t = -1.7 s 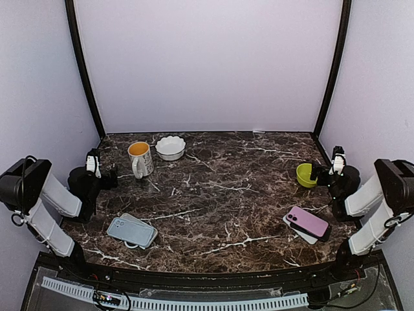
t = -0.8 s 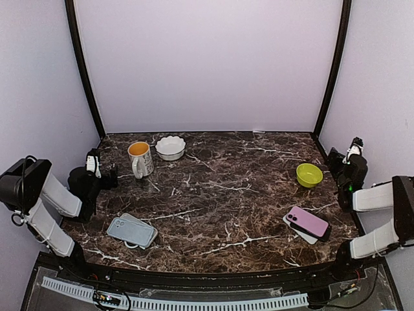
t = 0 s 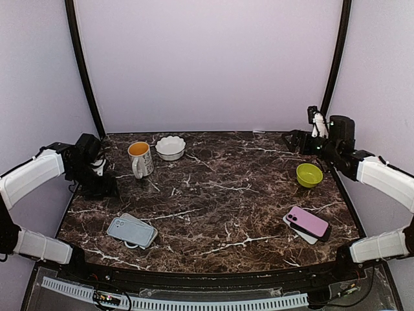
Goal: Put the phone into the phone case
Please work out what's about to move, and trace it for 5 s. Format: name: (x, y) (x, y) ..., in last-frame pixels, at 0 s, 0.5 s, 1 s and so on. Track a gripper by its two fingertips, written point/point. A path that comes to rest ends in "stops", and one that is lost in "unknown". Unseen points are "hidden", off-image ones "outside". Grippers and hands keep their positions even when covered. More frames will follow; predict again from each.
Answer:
light blue phone case: (131, 232) (131, 232) (133, 228) (149, 210) (173, 186) (188, 174) (208, 189) (224, 204) (227, 207) stops
robot's left gripper: (104, 199)/(119, 196) (104, 229)/(117, 229) (112, 232)/(113, 232) (130, 190)/(130, 190) (160, 162)/(160, 163) (164, 156)/(165, 157) (163, 149)/(185, 164) (159, 157)/(182, 168) stops
robot's right gripper: (283, 135)/(301, 137) (273, 148)/(291, 147) (272, 152)/(291, 149) (253, 147)/(271, 141) (193, 166)/(206, 159) (189, 174)/(189, 174) (218, 189)/(219, 190) (227, 204)/(228, 204) (228, 207)/(236, 213) (231, 198)/(255, 200) (261, 204)/(279, 187)

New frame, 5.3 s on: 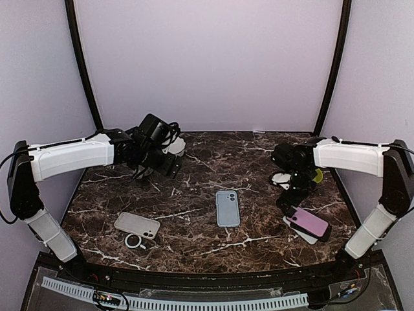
pink phone: (307, 221) (307, 221) (307, 221) (307, 221) (307, 221) (307, 221) (308, 219) (301, 210) (287, 196) (245, 167) (216, 141)
robot's left gripper: (158, 156)/(180, 167) (159, 157)/(181, 168) (158, 156)/(180, 168) (157, 159)/(179, 171) (156, 158)/(178, 171) (156, 158)/(178, 171) (157, 159)/(178, 171) (158, 155)/(180, 167) (161, 154)/(183, 167) (173, 160)/(190, 176) (189, 145)/(208, 164)
robot's right gripper: (286, 214)/(301, 196) (290, 217)/(305, 201) (288, 223)/(302, 206) (286, 222)/(298, 207) (286, 220)/(297, 207) (286, 220)/(297, 207) (287, 217)/(297, 204) (283, 204)/(293, 192) (274, 186)/(286, 175) (236, 154)/(250, 144) (207, 117)/(225, 115)

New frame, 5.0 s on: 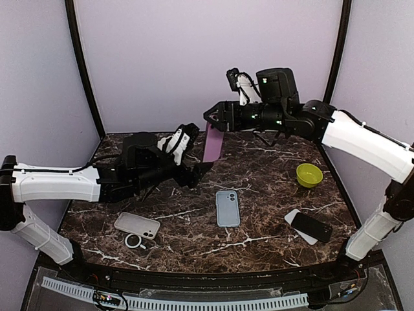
pink phone: (213, 139) (208, 136) (199, 134) (164, 109) (159, 104) (168, 104) (177, 104) (190, 107) (203, 110) (217, 117) (223, 134)
robot's left gripper: (192, 145)/(211, 163) (206, 144)/(208, 145) (201, 143)/(203, 144) (161, 122)/(163, 122) (158, 108)/(159, 109) (169, 106)/(170, 107) (169, 107)/(170, 108) (171, 108)/(172, 109) (167, 103)/(183, 116) (191, 123)/(208, 152) (198, 148)/(205, 175)
robot's right gripper: (205, 115)/(223, 114) (201, 113)/(219, 113) (205, 121)/(225, 109) (209, 86)/(232, 83) (184, 83)/(208, 86) (187, 74)/(208, 82) (190, 89)/(206, 95) (186, 95)/(191, 97) (193, 99)/(194, 100) (225, 104)/(227, 104) (228, 136)/(229, 135)

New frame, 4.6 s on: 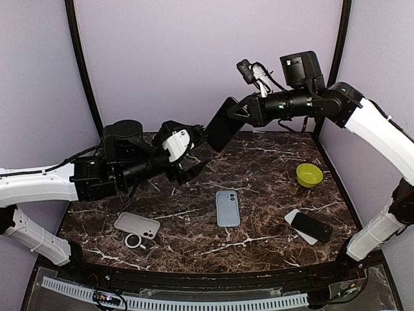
pink phone: (223, 124) (223, 138) (219, 146) (212, 147) (195, 129) (189, 121) (189, 122) (207, 142) (226, 164) (230, 179) (229, 190)
robot's left gripper: (192, 128)/(209, 160) (201, 154)/(205, 177) (206, 163)/(207, 174) (207, 169)/(207, 170) (192, 149)/(193, 151) (188, 141)/(189, 142) (187, 142)/(189, 142) (183, 142)/(196, 151) (175, 157)/(196, 171) (148, 154)/(171, 159) (144, 152)/(168, 157)
robot's right gripper: (228, 114)/(230, 113) (230, 135)/(230, 133) (224, 134)/(224, 132) (220, 135)/(219, 132) (203, 121)/(222, 113) (183, 107)/(207, 111) (171, 116)/(195, 118) (178, 123)/(199, 123) (213, 156)/(234, 155) (220, 177)/(241, 176) (218, 187)/(238, 187)

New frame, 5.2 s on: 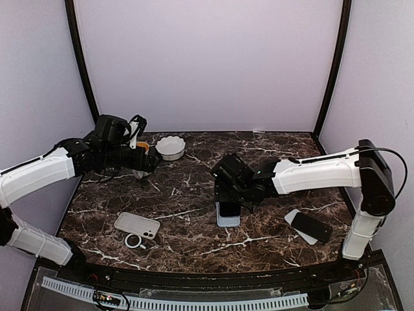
pink phone: (229, 195) (224, 165) (221, 144) (221, 135) (226, 135) (223, 155) (224, 182) (227, 198) (227, 204) (228, 207) (228, 208)
robot's left gripper: (138, 153)/(161, 158) (139, 155)/(162, 161) (145, 154)/(166, 162) (149, 151)/(168, 162) (147, 147)/(166, 159) (146, 148)/(165, 158) (145, 150)/(164, 160) stops
robot's right gripper: (218, 190)/(239, 190) (208, 163)/(230, 161) (205, 137)/(228, 133) (204, 143)/(217, 121) (231, 158)/(218, 130) (215, 140)/(231, 134) (212, 183)/(234, 182) (216, 192)/(236, 192) (217, 197)/(237, 197) (217, 201)/(237, 201) (217, 203)/(236, 202)

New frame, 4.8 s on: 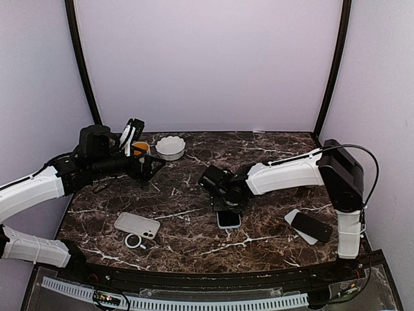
light blue phone case: (228, 210) (228, 210) (228, 210) (228, 210) (228, 210) (229, 210) (229, 210) (230, 210) (230, 210) (230, 210) (212, 186)
pink phone: (228, 208) (228, 209) (228, 209) (228, 209) (228, 209) (229, 209) (229, 209) (230, 209) (230, 209) (230, 209) (213, 185)
robot's left gripper: (146, 153)/(165, 162) (146, 153)/(165, 162) (146, 153)/(165, 163) (146, 153)/(165, 163) (146, 153)/(165, 163) (146, 154)/(165, 164) (146, 154)/(165, 164) (146, 153)/(165, 163) (146, 153)/(165, 163) (146, 153)/(165, 162) (153, 146)/(167, 153)
robot's right gripper: (217, 203)/(236, 202) (216, 204)/(237, 201) (217, 203)/(239, 199) (217, 208)/(230, 204) (218, 213)/(224, 211) (221, 214)/(224, 214) (222, 213)/(229, 211) (218, 208)/(244, 201) (220, 218)/(243, 213) (221, 217)/(241, 212) (189, 174)/(212, 169)

